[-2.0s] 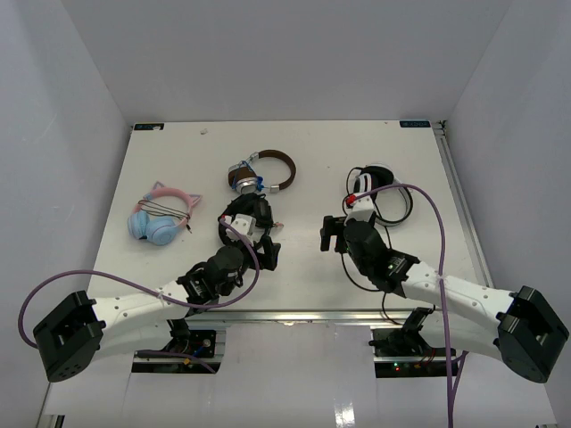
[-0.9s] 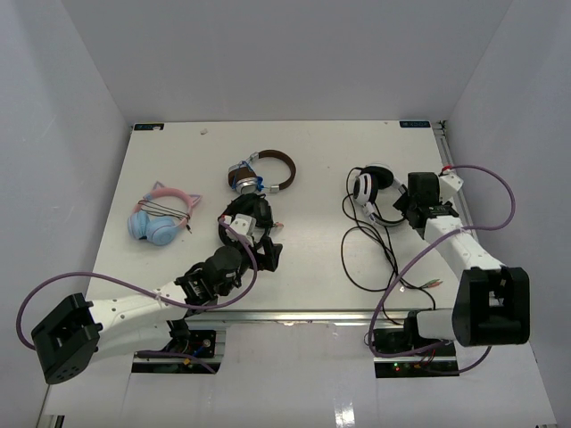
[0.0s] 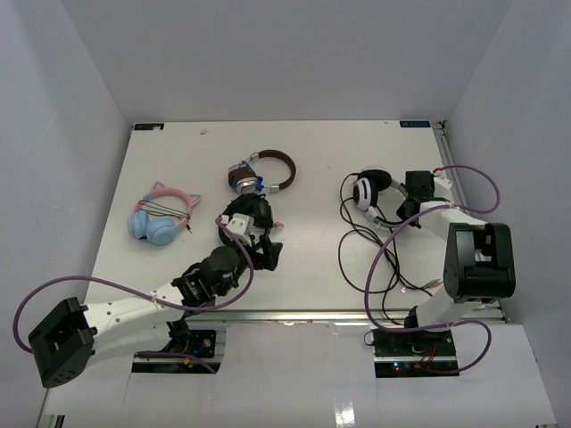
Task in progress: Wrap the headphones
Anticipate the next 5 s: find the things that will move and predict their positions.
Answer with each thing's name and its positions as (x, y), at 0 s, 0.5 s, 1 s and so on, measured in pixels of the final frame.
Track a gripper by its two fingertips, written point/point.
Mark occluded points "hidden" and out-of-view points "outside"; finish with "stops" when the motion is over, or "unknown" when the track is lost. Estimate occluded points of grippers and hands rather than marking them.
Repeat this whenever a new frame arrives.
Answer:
white and black headphones: (380, 197) (366, 164) (352, 205) (359, 248) (372, 285) (393, 321) (392, 319) (379, 318) (363, 321) (345, 269) (306, 264)
robot's left gripper: (255, 236)/(280, 243) (257, 216)/(279, 229) (216, 193)/(229, 223) (322, 206)/(330, 232) (333, 219)/(332, 252) (343, 243)/(340, 277) (377, 253)/(376, 287) (383, 262)/(383, 268) (372, 259)/(372, 263) (298, 230)/(300, 232) (266, 242)/(268, 244)
robot's right gripper: (408, 217)/(408, 217) (402, 167)/(402, 167) (381, 167)/(381, 167) (370, 209)/(370, 209) (356, 240)/(356, 239) (363, 263)/(363, 262) (362, 264)/(362, 264) (362, 266)/(362, 266) (361, 265)/(358, 247) (360, 219)/(375, 215) (354, 189)/(378, 189)

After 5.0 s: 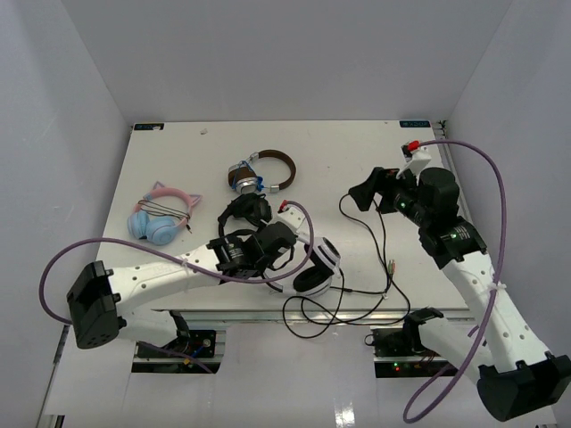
white and black headphones: (303, 264) (308, 270) (308, 275) (307, 276) (304, 276) (305, 275) (301, 269) (288, 240) (284, 210) (281, 207) (270, 208)
robot's left gripper: (266, 244)/(268, 245) (274, 252)/(276, 253) (274, 256)/(276, 258) (271, 259)/(273, 260) (270, 248)/(282, 255) (268, 248)/(278, 254) (268, 253)/(268, 253) (248, 234)/(248, 234) (242, 197)/(242, 197) (247, 202)/(247, 202) (234, 200)/(234, 200)
robot's right gripper: (350, 190)/(374, 188) (301, 250)/(324, 229) (305, 261)/(327, 242) (312, 262)/(325, 252) (314, 260)/(327, 252) (316, 258)/(329, 251) (311, 257)/(327, 248) (301, 242)/(329, 226) (308, 266)/(333, 246) (285, 271)/(302, 249) (275, 269)/(286, 250)

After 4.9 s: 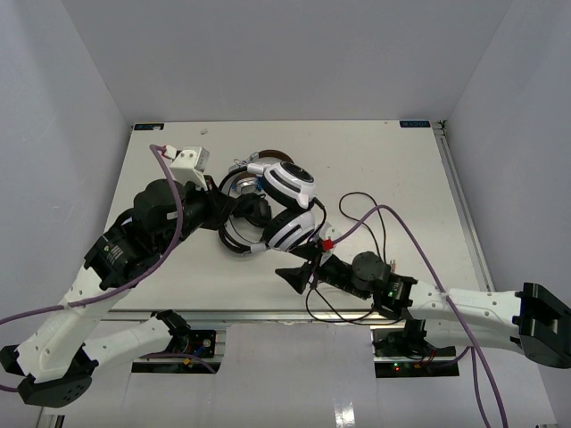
white and black headphones: (271, 207) (265, 212) (268, 237) (265, 263) (257, 295) (248, 316) (269, 308) (285, 299) (285, 266) (281, 249) (275, 233)
robot's left gripper: (235, 200)/(235, 200) (231, 203)/(231, 203) (246, 215)/(246, 215) (253, 232)/(254, 232) (262, 258)/(262, 259) (263, 274)/(263, 274) (275, 282)/(275, 283) (264, 278)/(265, 278) (253, 251)/(253, 251) (231, 239)/(231, 239) (233, 224)/(234, 224)
robot's right gripper: (275, 269)/(287, 250) (274, 274)/(283, 257) (275, 278)/(281, 267) (283, 279)/(283, 279) (276, 262)/(276, 262) (275, 241)/(275, 241) (284, 219)/(284, 219) (299, 197)/(299, 197) (304, 204)/(304, 204) (298, 216)/(298, 216) (295, 236)/(295, 236)

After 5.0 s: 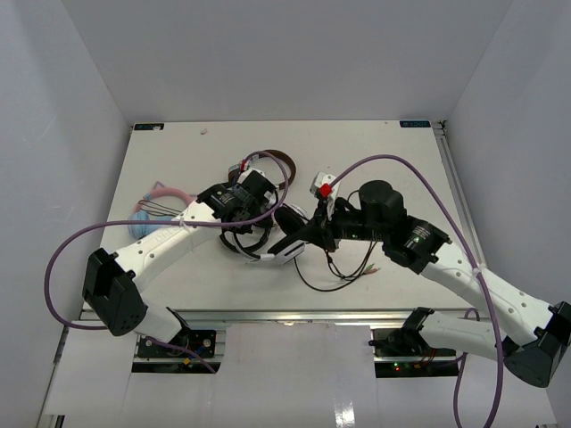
white and black headphones: (275, 232) (281, 211) (280, 196) (277, 199) (279, 200) (283, 201) (286, 207) (283, 254) (284, 273) (281, 273) (283, 245)
robot's left gripper: (234, 224)/(234, 224) (243, 210)/(243, 210) (241, 200)/(241, 200) (236, 204)/(237, 204) (242, 211)/(243, 211) (251, 210)/(251, 210) (255, 210)/(255, 210) (267, 238)/(267, 238) (262, 257)/(262, 257) (260, 252)/(260, 252) (248, 227)/(249, 227)
robot's right gripper: (295, 236)/(295, 236) (278, 267)/(278, 267) (277, 267)/(277, 267) (279, 260)/(279, 260) (277, 261)/(277, 261) (273, 274)/(276, 269) (272, 267)/(273, 265) (299, 242)/(300, 241) (316, 189)/(316, 189) (322, 190)/(322, 190) (323, 196)/(323, 196)

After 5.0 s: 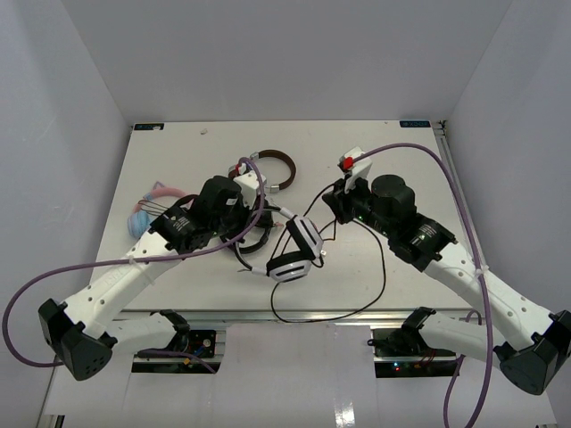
white and black headphones: (283, 245) (283, 233) (281, 224) (284, 210) (282, 200) (282, 190) (281, 191) (274, 210) (280, 223) (283, 229) (276, 220)
robot's left gripper: (248, 227)/(249, 227) (239, 216)/(239, 216) (239, 210)/(239, 210) (239, 205)/(239, 205) (239, 203)/(240, 203) (238, 196)/(239, 196) (235, 196)/(236, 196) (234, 211)/(235, 211) (249, 224)/(249, 224) (257, 228)/(257, 228) (242, 218)/(242, 218)
robot's right gripper: (323, 196)/(323, 196) (311, 200)/(311, 200) (295, 243)/(295, 243) (287, 266)/(287, 266) (284, 272)/(284, 272) (275, 278)/(275, 278) (281, 273)/(281, 273) (289, 263)/(289, 263) (277, 263)/(277, 263) (267, 264)/(267, 264) (296, 251)/(296, 251)

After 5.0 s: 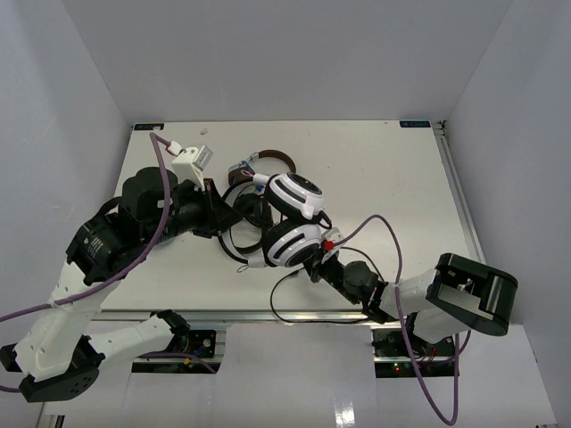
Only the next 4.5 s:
white and black headphones: (276, 220) (280, 263) (282, 254) (285, 248) (286, 244) (288, 240) (289, 234) (290, 229) (294, 222) (294, 214)
robot's left gripper: (241, 216)/(241, 216) (247, 245)/(248, 245) (241, 237)/(242, 237) (244, 221)/(245, 221) (244, 216)/(244, 216) (249, 219)/(249, 219) (246, 220)/(246, 220) (245, 216)/(245, 216) (243, 221)/(244, 221) (248, 213)/(248, 213)
robot's right gripper: (297, 250)/(297, 250) (314, 226)/(314, 226) (324, 208)/(324, 208) (318, 218)/(318, 218) (312, 229)/(312, 229) (300, 241)/(300, 241) (292, 250)/(293, 247) (289, 255)/(289, 255) (281, 265)/(282, 265) (281, 269)/(282, 268)

